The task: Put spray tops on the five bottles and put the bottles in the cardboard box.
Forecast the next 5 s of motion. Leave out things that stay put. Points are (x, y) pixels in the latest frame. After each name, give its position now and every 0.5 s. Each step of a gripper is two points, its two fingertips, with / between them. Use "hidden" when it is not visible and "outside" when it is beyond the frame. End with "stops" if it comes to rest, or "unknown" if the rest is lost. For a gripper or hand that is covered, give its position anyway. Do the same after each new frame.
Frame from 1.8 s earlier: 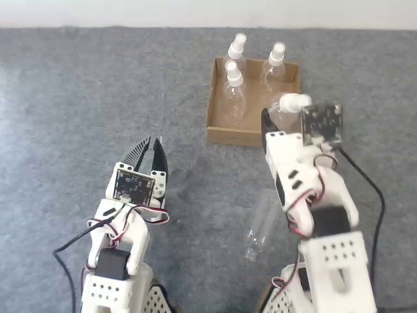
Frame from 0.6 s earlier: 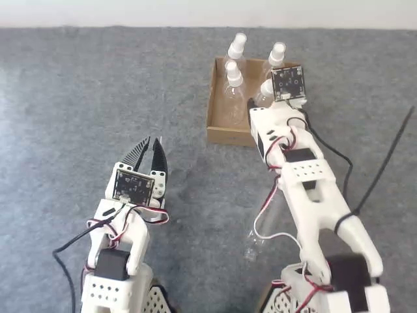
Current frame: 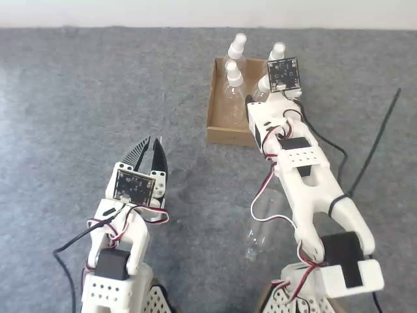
clear bottle with white spray top: (263, 98) (264, 98) (266, 98) (266, 98) (266, 98) (268, 98) (270, 98) stops
right gripper: (248, 95)/(274, 95) (250, 95)/(276, 95) (252, 94)/(278, 95) (253, 94)/(278, 94) (253, 94)/(279, 94) (255, 95)/(280, 94) (257, 95)/(281, 95) (258, 101)/(283, 99) (260, 111)/(284, 109) (265, 114)/(289, 112) (268, 115)/(291, 113)

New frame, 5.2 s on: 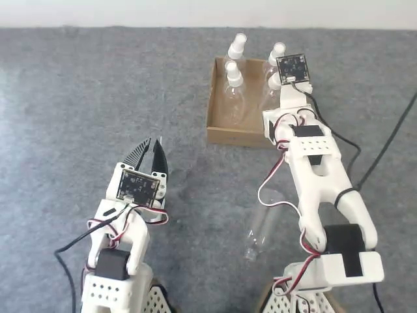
left gripper: (151, 138)/(157, 139) (151, 138)/(157, 139) (151, 138)/(157, 139) (151, 138)/(157, 139) (151, 138)/(157, 139) (151, 138)/(157, 139) (151, 138)/(157, 139) (150, 138)/(156, 139) (144, 137)/(151, 139) (133, 136)/(140, 137) (114, 132)/(121, 132)
right gripper: (268, 115)/(291, 113) (269, 119)/(291, 117) (269, 119)/(288, 117) (268, 117)/(288, 115) (267, 119)/(287, 117) (267, 118)/(287, 116) (269, 116)/(290, 114) (274, 120)/(296, 118) (282, 134)/(306, 132) (284, 160)/(311, 157) (269, 183)/(295, 177)

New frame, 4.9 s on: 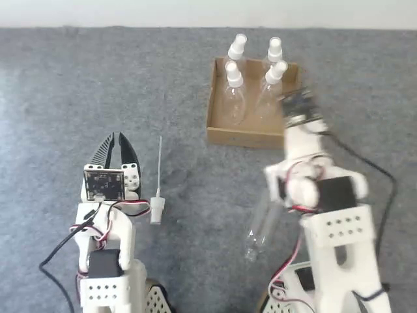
clear open bottle: (263, 224) (263, 224) (263, 224) (263, 224) (263, 224) (263, 224) (263, 224) hidden (260, 214) (264, 213) (273, 213)
right gripper: (273, 179)/(299, 173) (255, 202)/(279, 190) (259, 215)/(277, 195) (263, 225)/(275, 199) (265, 231)/(270, 202) (264, 235)/(264, 206) (263, 240)/(258, 209) (260, 236)/(255, 206) (258, 230)/(257, 201) (258, 226)/(266, 200) (261, 221)/(273, 198)

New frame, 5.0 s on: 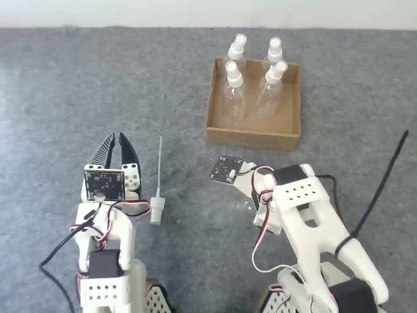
clear open bottle: (273, 213) hidden hidden hidden hidden hidden hidden (222, 176) (220, 171) stops
right gripper: (261, 221)/(273, 198) (253, 221)/(263, 196) (247, 225)/(252, 200) (245, 226)/(249, 201) (241, 219)/(246, 195) (234, 212)/(246, 190) (220, 200)/(242, 181) (202, 175)/(229, 157) (201, 168)/(230, 150) (202, 170)/(231, 153) (200, 170)/(228, 153)

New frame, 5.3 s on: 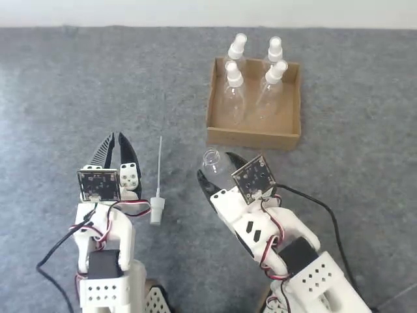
clear open bottle: (218, 171) (218, 174) (212, 180) (209, 182) (210, 182) (212, 182) (214, 180) (214, 180) (219, 177) stops
left gripper: (113, 132)/(120, 132) (132, 133)/(139, 133) (162, 136)/(170, 138) (179, 144)/(191, 148) (183, 148)/(196, 152) (154, 140)/(167, 142) (124, 137)/(138, 137) (120, 139)/(135, 140) (121, 149)/(136, 150) (131, 153)/(146, 155) (147, 166)/(164, 167)
right gripper: (199, 170)/(226, 153) (198, 173)/(225, 156) (193, 181)/(219, 162) (190, 184)/(215, 165) (191, 184)/(214, 166) (194, 183)/(217, 164) (197, 180)/(220, 162) (197, 180)/(220, 162) (201, 177)/(225, 159) stops

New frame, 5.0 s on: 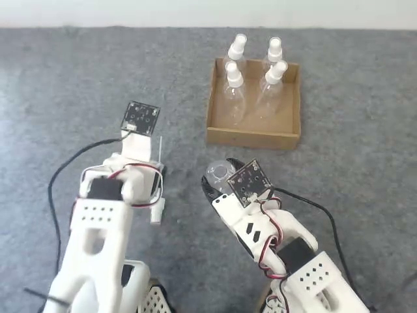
white spray top with tube: (158, 189) (158, 189) (152, 191) (147, 193) (146, 194) (146, 194) (146, 194) (146, 194) (138, 209) (136, 221) (136, 218)
left gripper: (147, 166)/(164, 167) (150, 173)/(166, 175) (143, 167)/(157, 170) (100, 173)/(114, 174) (78, 190)/(92, 191) (89, 182)/(104, 184) (117, 155)/(133, 158) (127, 171)/(141, 175) (121, 202)/(134, 206) (122, 212)/(134, 218) (114, 196)/(126, 202)

